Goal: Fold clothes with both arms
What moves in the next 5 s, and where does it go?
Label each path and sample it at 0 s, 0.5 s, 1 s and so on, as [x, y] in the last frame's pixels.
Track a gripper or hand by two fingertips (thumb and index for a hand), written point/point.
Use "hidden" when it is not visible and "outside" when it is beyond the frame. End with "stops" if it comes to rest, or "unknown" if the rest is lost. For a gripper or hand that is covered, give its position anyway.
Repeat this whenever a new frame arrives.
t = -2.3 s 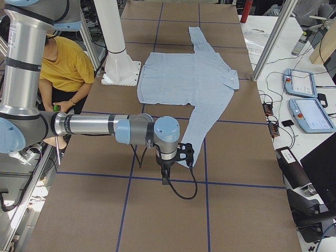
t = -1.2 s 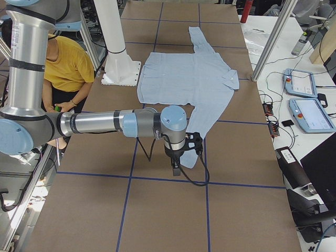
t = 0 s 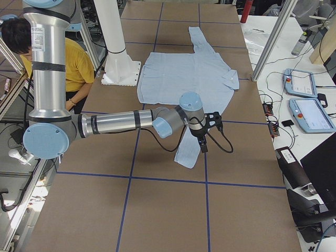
light blue shirt: [191, 85] [191, 85] [191, 85] [191, 85] [191, 85] [191, 85] [191, 84] [191, 82] [190, 80] [189, 78] [189, 77]
green-handled rod: [59, 130] hidden hidden hidden hidden hidden hidden hidden [60, 129] [63, 127] [65, 127]
hand on the right: [61, 105]/[62, 112] outside outside outside outside outside outside outside [58, 106]/[61, 115] [60, 108]/[63, 116] [62, 110]/[65, 118]
robot's right gripper: [201, 136]/[205, 151] [199, 151]/[202, 166] [191, 157]/[194, 168] [189, 161]/[192, 171] [190, 163]/[192, 171] [191, 167]/[191, 167] [198, 151]/[198, 151] [208, 119]/[208, 119] [215, 88]/[215, 88] [217, 64]/[217, 64] [211, 52]/[211, 52]

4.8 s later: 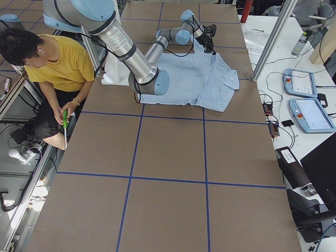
hand on the left: [62, 118]/[63, 124] [63, 115]/[65, 121] [64, 112]/[66, 117] [65, 109]/[67, 115] [64, 109]/[66, 115] [59, 110]/[61, 116] [45, 112]/[47, 118] [32, 113]/[33, 121] [22, 113]/[24, 121] [22, 110]/[25, 116] [39, 111]/[41, 116]
robot's left gripper: outside outside outside outside outside [198, 1]/[193, 5] [195, 15]/[192, 18] [191, 22]/[190, 24] [190, 25]/[189, 27] stops
robot's right gripper: [214, 55]/[214, 55] [206, 51]/[206, 51] [207, 45]/[207, 50] [211, 43]/[210, 51] [218, 58]/[219, 67] [215, 84]/[220, 95] [207, 100]/[213, 113] [205, 101]/[211, 114] stops

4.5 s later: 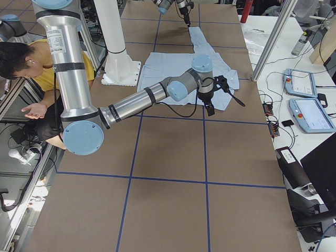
hand on the left: [22, 110]/[25, 115] [39, 111]/[41, 116] [57, 112]/[58, 117] [57, 112]/[55, 117] [52, 113]/[48, 115] outside outside outside outside outside outside
robot's left gripper: [190, 26]/[189, 28] [190, 26]/[189, 29] [189, 27]/[189, 29] [189, 28]/[188, 30] [188, 29]/[188, 30] [189, 28]/[189, 28] [198, 25]/[198, 25] [205, 34]/[205, 34] [209, 47]/[209, 47] [208, 59]/[208, 59] [197, 74]/[197, 74]

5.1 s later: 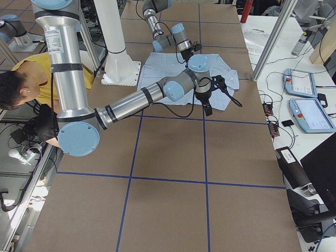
robot's left gripper: [196, 76]/[196, 76] [195, 77]/[192, 79] [197, 70]/[191, 73] [191, 56]/[186, 59] [176, 46]/[171, 49] [159, 48]/[157, 52] [152, 51]/[151, 55] [151, 54]/[151, 55] stops
robot's right gripper: [202, 102]/[208, 115] [203, 101]/[208, 114] [202, 95]/[205, 108] [186, 84]/[188, 96] [166, 89]/[165, 100] [156, 94]/[155, 104] [154, 95]/[153, 106] stops

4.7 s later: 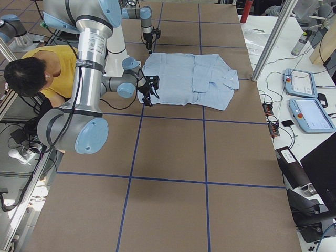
light blue shirt: [188, 80] [188, 80] [188, 80] [188, 80] [188, 80] [188, 80] [188, 80] [188, 80] [188, 79] [184, 75] [181, 76]
robot's left gripper: [151, 54]/[151, 54] [151, 54]/[151, 54] [152, 54]/[152, 54] [153, 54]/[153, 54] [154, 53]/[154, 53] [154, 53]/[154, 53] [154, 53]/[154, 53] [154, 53]/[154, 53] [153, 51]/[153, 51] [143, 40]/[143, 40] [139, 31]/[139, 31]
robot's right gripper: [153, 95]/[152, 106] [151, 94]/[150, 105] [149, 95]/[147, 105] [146, 97]/[145, 103] [145, 99]/[144, 104] [144, 100]/[144, 105] [144, 100]/[143, 104] [144, 102]/[144, 103] [145, 97]/[145, 97] [137, 84]/[137, 84] [131, 73]/[131, 73]

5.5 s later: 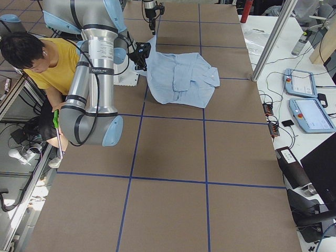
light blue shirt: [178, 77] [183, 77] [187, 77] [189, 77] [189, 78] stops
green-handled rod: [58, 131] [55, 132] [53, 132] [45, 139] [34, 150] [22, 161] hidden hidden hidden hidden hidden
hand on the left: [58, 111]/[55, 115] [53, 111]/[51, 117] [48, 112]/[47, 118] [39, 119]/[39, 126] [27, 134]/[29, 140] [14, 148]/[18, 155] outside outside outside outside outside
hand on the right: [53, 110]/[57, 115] [50, 109]/[54, 117] [47, 109]/[50, 118] [50, 110]/[54, 118] [58, 113]/[63, 118] [67, 115]/[72, 117] [54, 151]/[54, 156] outside outside outside outside
robot's left gripper: [157, 36]/[156, 36] [174, 39]/[174, 39] [189, 37]/[189, 37] [199, 45]/[199, 45] [203, 48]/[203, 48] [204, 48]/[204, 48] [204, 48]/[204, 48] [204, 49]/[203, 49] [200, 49]/[198, 53] [185, 48]/[182, 52] [174, 51]/[172, 55]
robot's right gripper: [148, 70]/[148, 70] [166, 59]/[166, 59] [182, 65]/[182, 65] [193, 82]/[193, 82] [198, 93]/[198, 93] [201, 96]/[201, 97] [203, 100]/[203, 100] [204, 100]/[204, 100] [204, 96]/[203, 102] [203, 93]/[202, 102] [203, 93]/[202, 102]

